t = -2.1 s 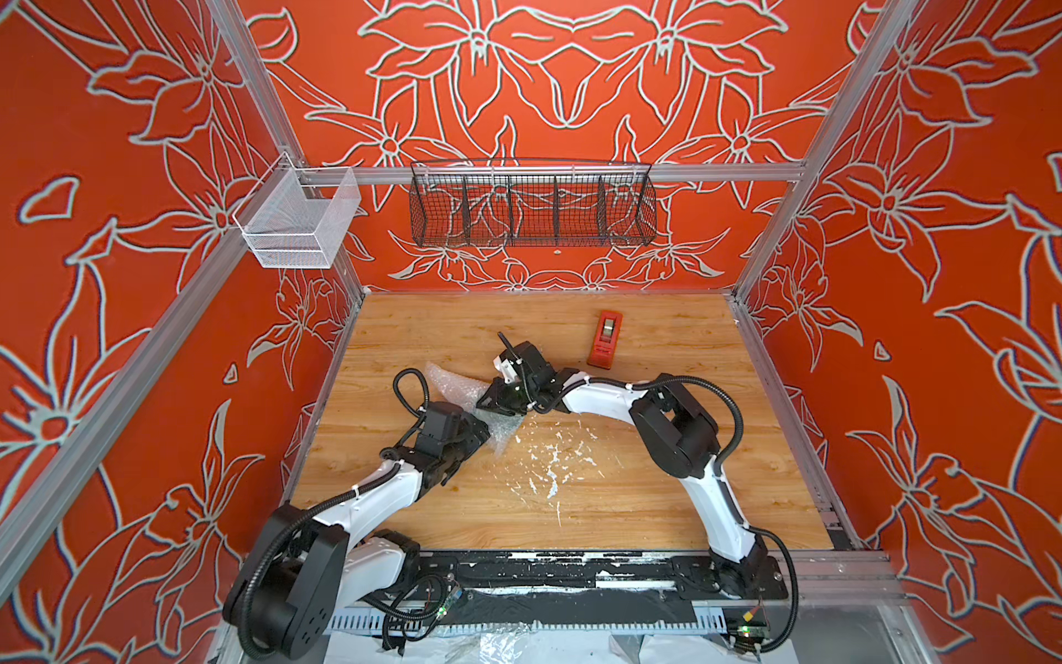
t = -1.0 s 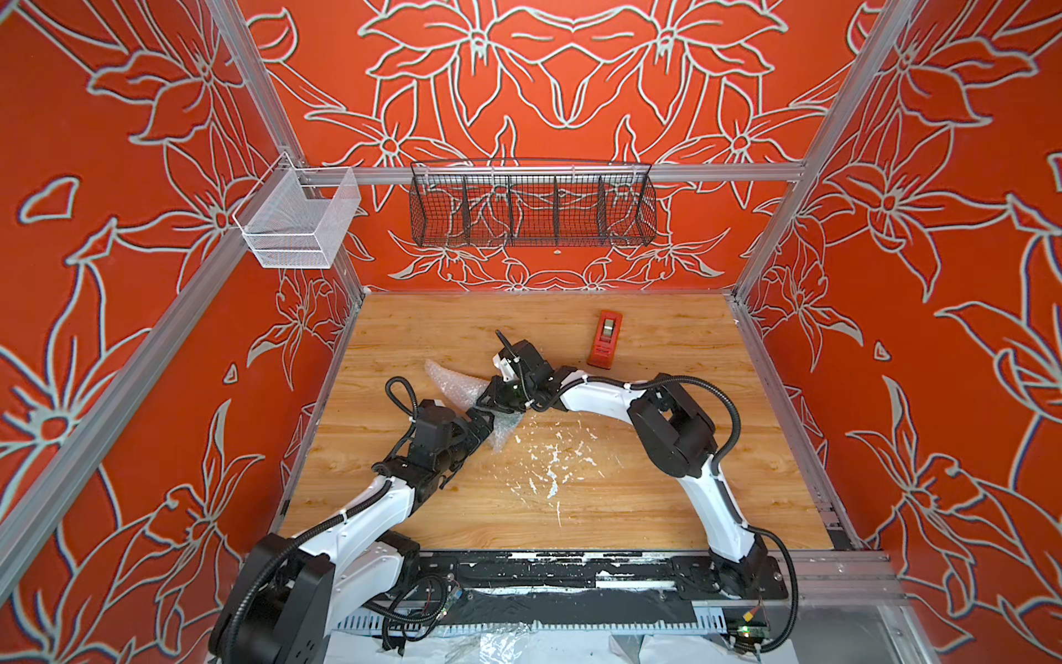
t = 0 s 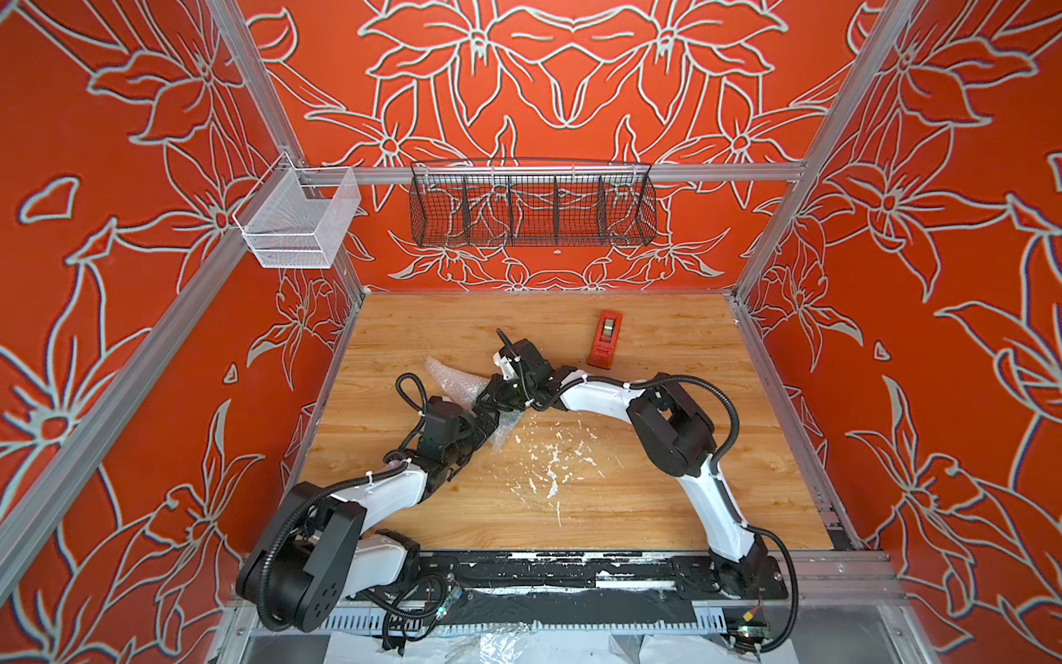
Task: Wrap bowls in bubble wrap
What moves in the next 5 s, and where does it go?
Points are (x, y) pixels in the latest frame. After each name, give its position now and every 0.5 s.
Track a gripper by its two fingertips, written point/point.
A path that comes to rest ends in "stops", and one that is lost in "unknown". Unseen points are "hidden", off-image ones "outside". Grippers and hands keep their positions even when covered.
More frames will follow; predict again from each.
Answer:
clear bubble wrap: (476, 402) (483, 398) (491, 398) (507, 410) (530, 421) (553, 432) (553, 432) (553, 431) (551, 432) (547, 440) (545, 444)
pale green bowl: (494, 417) (499, 414) (504, 413) (515, 423) (536, 435) (556, 448) (556, 448) (556, 448) (554, 446) stops
left gripper: (498, 415)/(484, 405) (496, 417)/(487, 409) (495, 421)/(490, 414) (502, 433)/(499, 426) (521, 438)/(519, 431) (541, 443)/(539, 437) stops
right gripper: (476, 402)/(481, 407) (482, 398)/(488, 403) (490, 390)/(497, 396) (512, 373)/(519, 381) (531, 377)/(541, 386) (551, 382)/(563, 390) (545, 379)/(554, 386) (546, 380)/(549, 385) (547, 392)/(548, 397) (540, 417)/(543, 422) (535, 437)/(538, 442)

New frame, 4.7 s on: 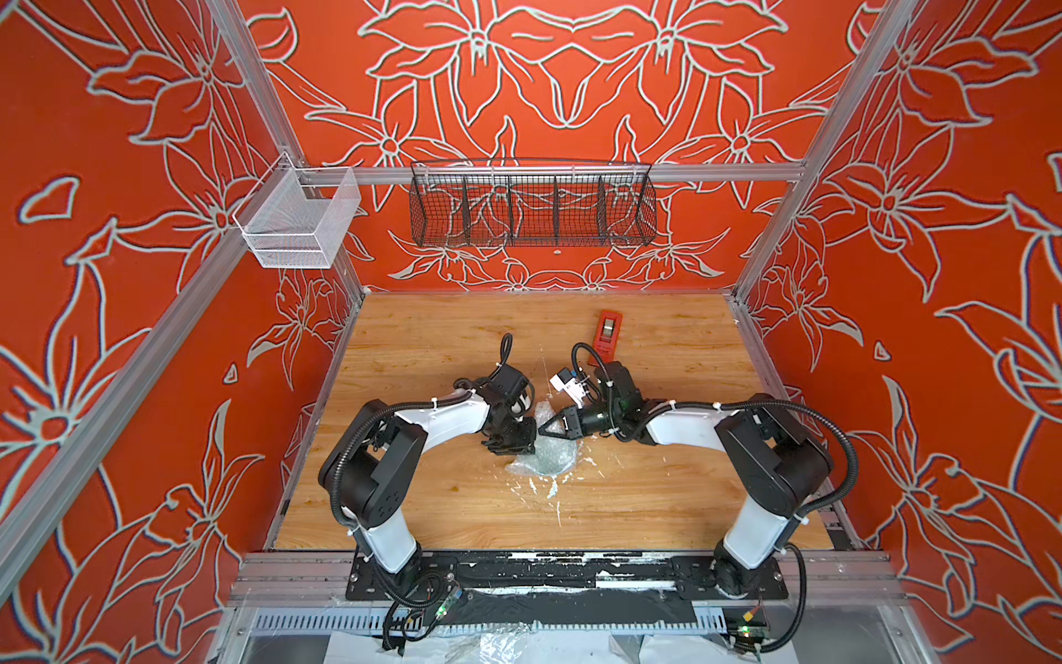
left gripper: (534, 447)/(533, 440) (533, 447)/(531, 440) (529, 438)/(528, 432) (526, 431)/(526, 425) (528, 429)/(526, 423) (529, 426)/(526, 421) (529, 426)/(525, 421) (527, 429)/(524, 424) stops
right gripper: (538, 428)/(541, 433) (533, 443)/(536, 448) (531, 446)/(536, 452) (529, 448)/(536, 455) (527, 449)/(534, 455) (525, 450)/(533, 455) (524, 449)/(532, 454) (524, 450)/(531, 455) (525, 455)/(531, 460) stops

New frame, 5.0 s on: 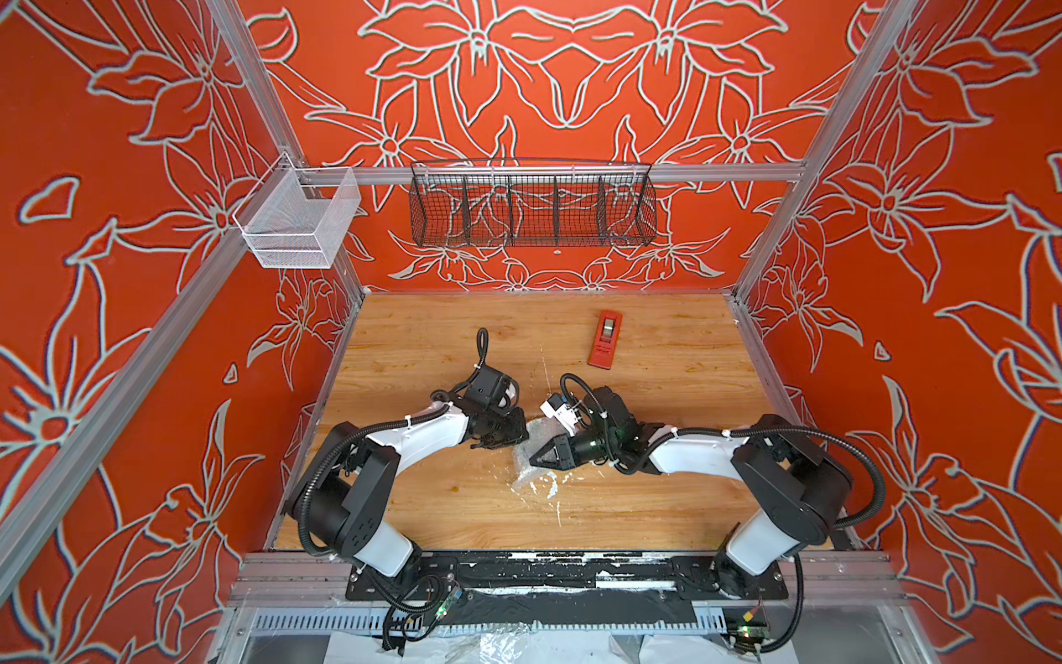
right gripper: (529, 460)/(534, 465) (531, 483)/(536, 488) (570, 416)/(575, 422) (600, 354)/(605, 360) (604, 329)/(608, 336) (602, 334)/(606, 340) (601, 339)/(604, 344) (605, 326)/(608, 331) (606, 317)/(610, 321) (606, 317)/(609, 320) (602, 332)/(605, 336)

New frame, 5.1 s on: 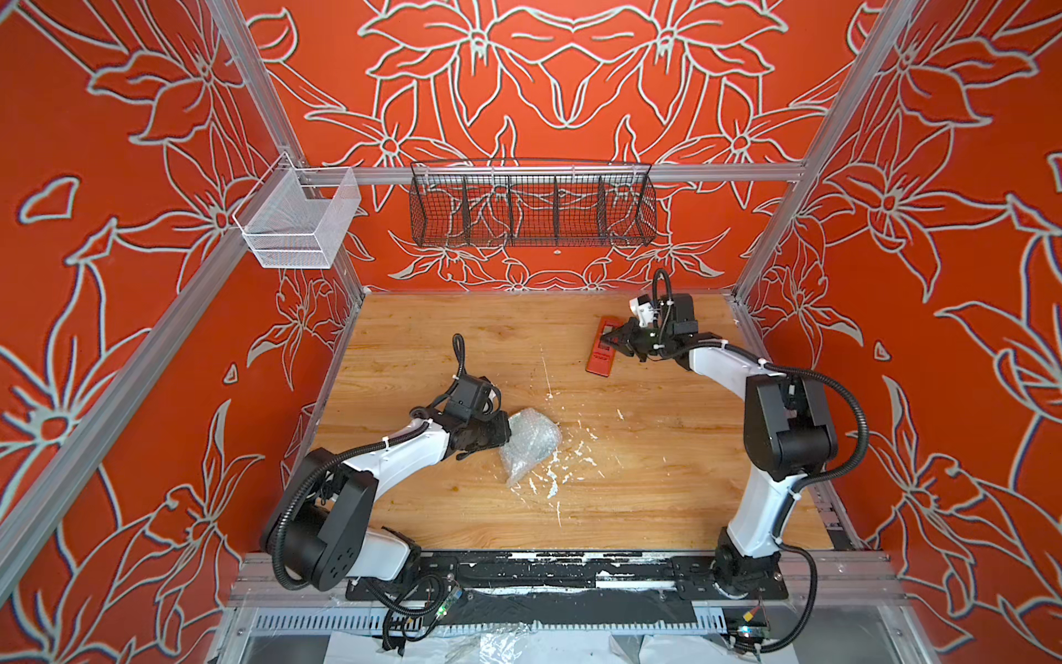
right gripper: (601, 337)/(604, 342) (594, 364)/(598, 368) (591, 373)/(594, 377) (595, 373)/(598, 376) (607, 384)/(610, 387) (577, 393)/(580, 398) (546, 429)/(550, 434) (533, 444)/(537, 449) (532, 448)/(537, 453) stops

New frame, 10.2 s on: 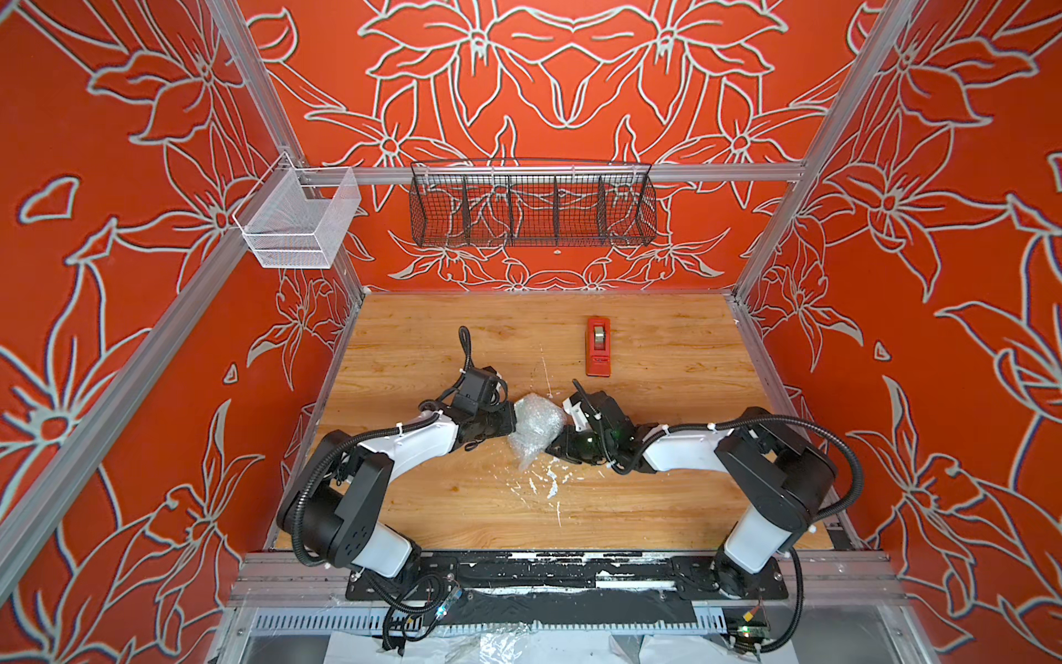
left gripper: (516, 425)/(514, 418) (521, 432)/(519, 425) (523, 432)/(521, 425) (523, 432)/(521, 425) (523, 432)/(521, 425) (523, 432)/(521, 425) (523, 432)/(521, 425) (523, 427)/(522, 419) (524, 421)/(522, 410) (505, 412)/(501, 397) (474, 401)/(465, 381)
right gripper: (546, 448)/(551, 453) (561, 437)/(566, 443) (534, 435)/(539, 442) (532, 437)/(538, 443) (539, 439)/(545, 445) (548, 448)/(553, 454) (547, 459)/(552, 464) (552, 453)/(557, 459) (563, 440)/(568, 448) (589, 425)/(593, 438) (626, 407)/(626, 429)

